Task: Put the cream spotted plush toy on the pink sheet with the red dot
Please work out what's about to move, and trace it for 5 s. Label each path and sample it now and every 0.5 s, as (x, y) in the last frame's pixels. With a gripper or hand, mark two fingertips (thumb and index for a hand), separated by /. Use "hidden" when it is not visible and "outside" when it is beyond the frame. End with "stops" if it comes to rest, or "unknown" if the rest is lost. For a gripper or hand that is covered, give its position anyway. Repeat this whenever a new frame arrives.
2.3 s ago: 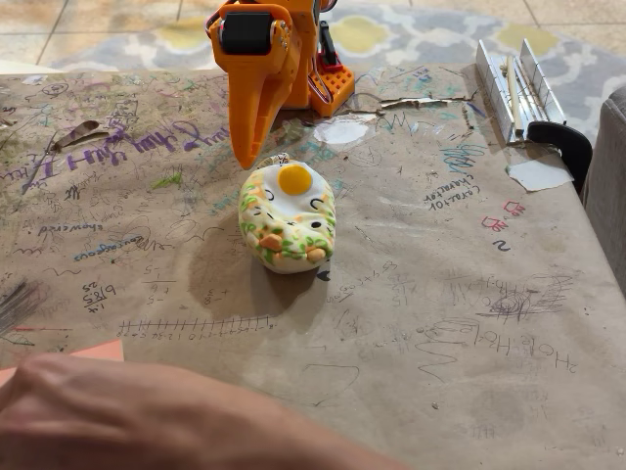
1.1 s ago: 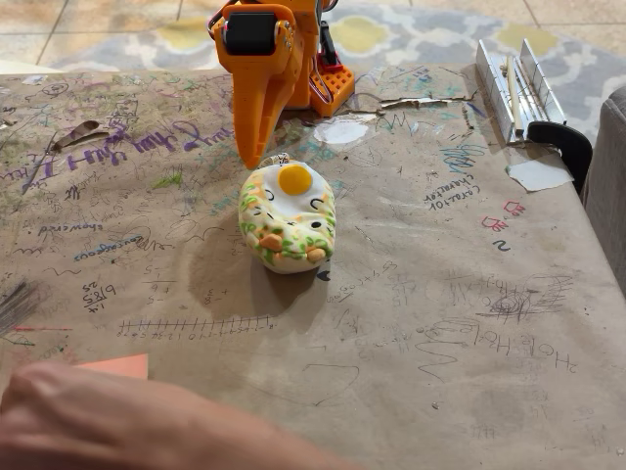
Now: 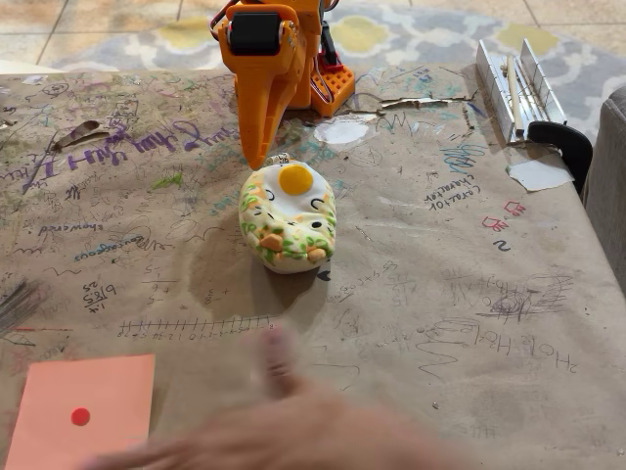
cream spotted plush toy: (288, 216) (288, 216) (288, 216) (300, 223) (315, 230) (282, 250) hidden hidden hidden (197, 322) (156, 368)
gripper: (254, 169)/(254, 169) (252, 167)/(252, 167) (284, 136)/(285, 135) (229, 146)/(293, 151) (251, 239)/(316, 239) (276, 258)/(279, 258) outside outside outside outside outside

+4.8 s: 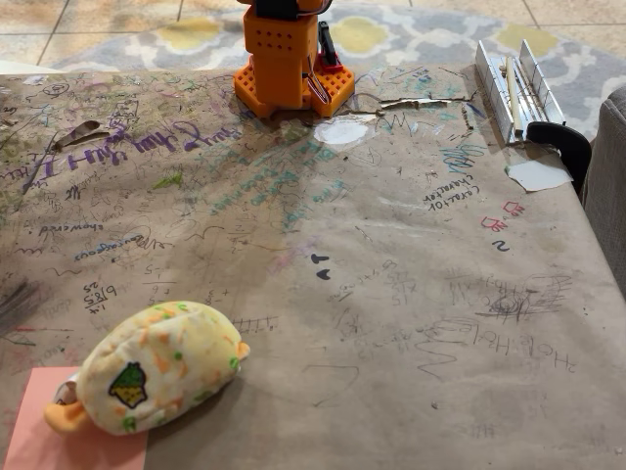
cream spotted plush toy: (156, 368) (156, 368) (156, 368) (168, 331) (243, 245) (243, 246) (249, 244) stops
human hand: outside outside (225, 308)/(42, 393) (230, 305)/(111, 333) (304, 221)/(177, 238) (293, 211)/(154, 240) (298, 227)/(190, 232) outside outside outside outside
gripper: outside outside (217, 126)/(217, 126) (233, 160)/(233, 160) (236, 161)/(236, 161) (249, 162)/(249, 162) (251, 162)/(251, 162) (250, 162)/(250, 162) (234, 161)/(234, 161) (240, 161)/(240, 161) (247, 162)/(247, 162)

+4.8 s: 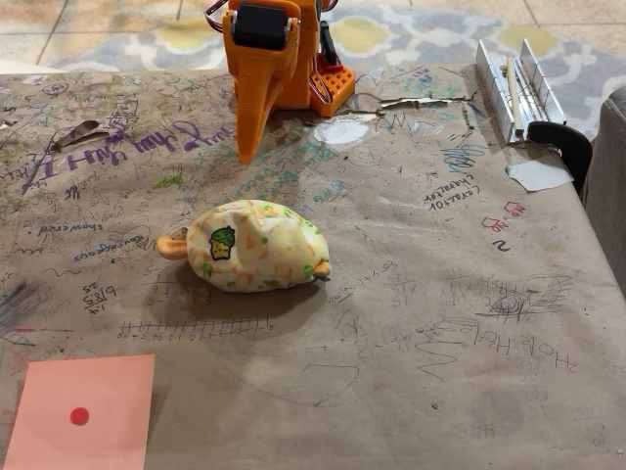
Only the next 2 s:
gripper: (245, 162)/(245, 162) (278, 165)/(278, 165) (269, 167)/(269, 167) (281, 170)/(281, 170) (272, 167)/(272, 167)

